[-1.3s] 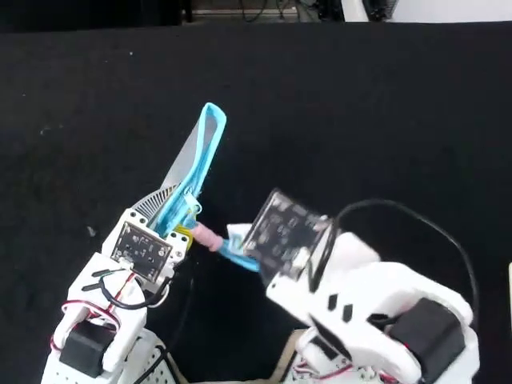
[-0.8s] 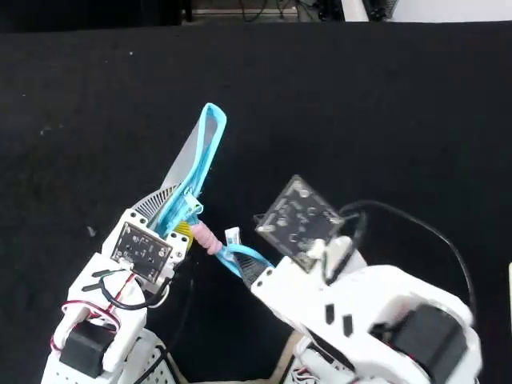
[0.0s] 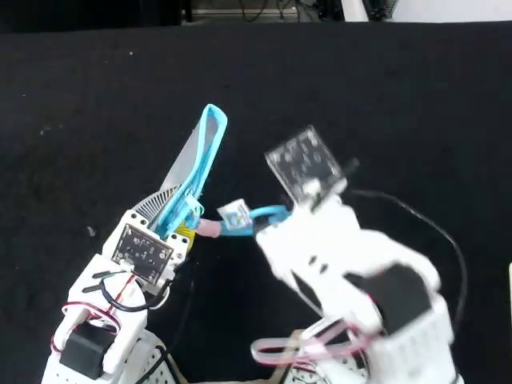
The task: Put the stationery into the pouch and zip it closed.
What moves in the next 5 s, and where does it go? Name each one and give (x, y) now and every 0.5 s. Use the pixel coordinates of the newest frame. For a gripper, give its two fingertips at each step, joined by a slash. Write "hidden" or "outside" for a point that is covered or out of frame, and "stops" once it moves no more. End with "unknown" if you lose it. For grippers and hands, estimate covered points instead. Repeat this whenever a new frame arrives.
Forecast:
right gripper: (258, 219)/(280, 196) (247, 225)/(269, 200) (236, 230)/(257, 205) (225, 235)/(246, 209) (203, 231)/(222, 202) (193, 225)/(210, 196) (198, 211)/(211, 194) (207, 192)/(216, 182) (213, 175)/(223, 162) (217, 164)/(228, 148) (217, 155)/(229, 138)

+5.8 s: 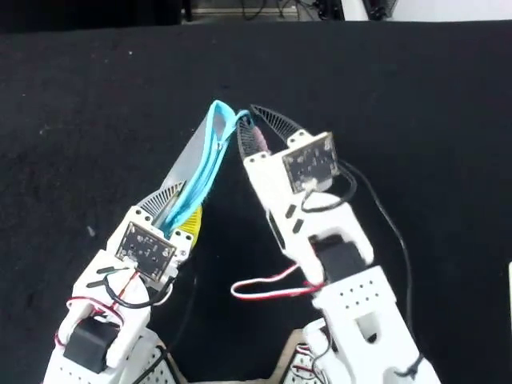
clear pouch with blue zipper: (183, 186) (184, 186) (184, 187) (185, 187) (186, 188) (170, 182) (155, 175) (119, 165) (65, 153) (125, 160) (139, 162)
left gripper: (186, 181)/(198, 190) (186, 180)/(198, 190) (186, 181)/(198, 190) (186, 182)/(198, 191) (186, 183)/(198, 192) (166, 178)/(180, 184) (145, 173)/(162, 176) (105, 163)/(128, 164) (67, 143)/(87, 149) (138, 149)/(152, 157) (161, 148)/(177, 155)
right gripper: (239, 117)/(250, 105) (243, 92)/(254, 81) (246, 91)/(258, 83) (249, 96)/(262, 90) (253, 102)/(266, 97) (262, 128)/(273, 124) (271, 154)/(280, 151) (274, 175)/(283, 172) (274, 181)/(282, 179) stops

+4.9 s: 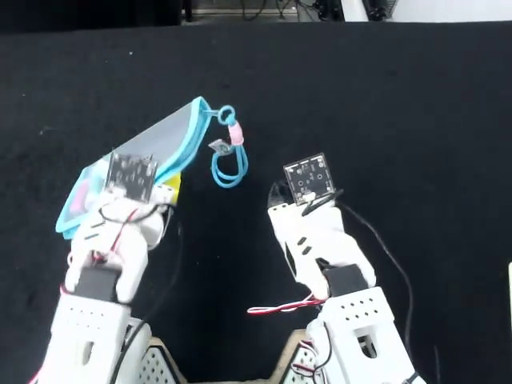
clear pouch with blue zipper: (137, 165) (146, 146) (149, 126) (165, 135) (183, 153) (186, 156) stops
left gripper: (155, 153)/(172, 160) (177, 131)/(190, 136) (168, 122)/(184, 123) (165, 126)/(195, 121) (140, 142)/(160, 135) (110, 185)/(121, 182) (120, 224)/(129, 222) (122, 237)/(130, 236) (118, 237)/(126, 237) (114, 235)/(122, 235) (112, 237)/(120, 237)
right gripper: (274, 182)/(282, 180) (274, 182)/(282, 180) (274, 182)/(282, 180) (274, 182)/(282, 180) (274, 182)/(282, 180) (274, 183)/(282, 180) (274, 184)/(282, 182) (275, 191)/(283, 188) (276, 210)/(285, 207) (280, 210)/(288, 207) (284, 210)/(292, 208)

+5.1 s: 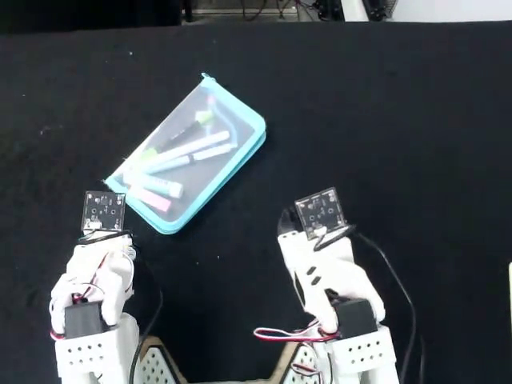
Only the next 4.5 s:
left gripper: (112, 238)/(120, 238) (119, 237)/(127, 237) (126, 236)/(134, 237) (126, 238)/(133, 237) (107, 238)/(114, 235) (98, 238)/(105, 235) stops
right gripper: (285, 210)/(293, 208) (299, 242)/(307, 239) (342, 247)/(351, 247) stops

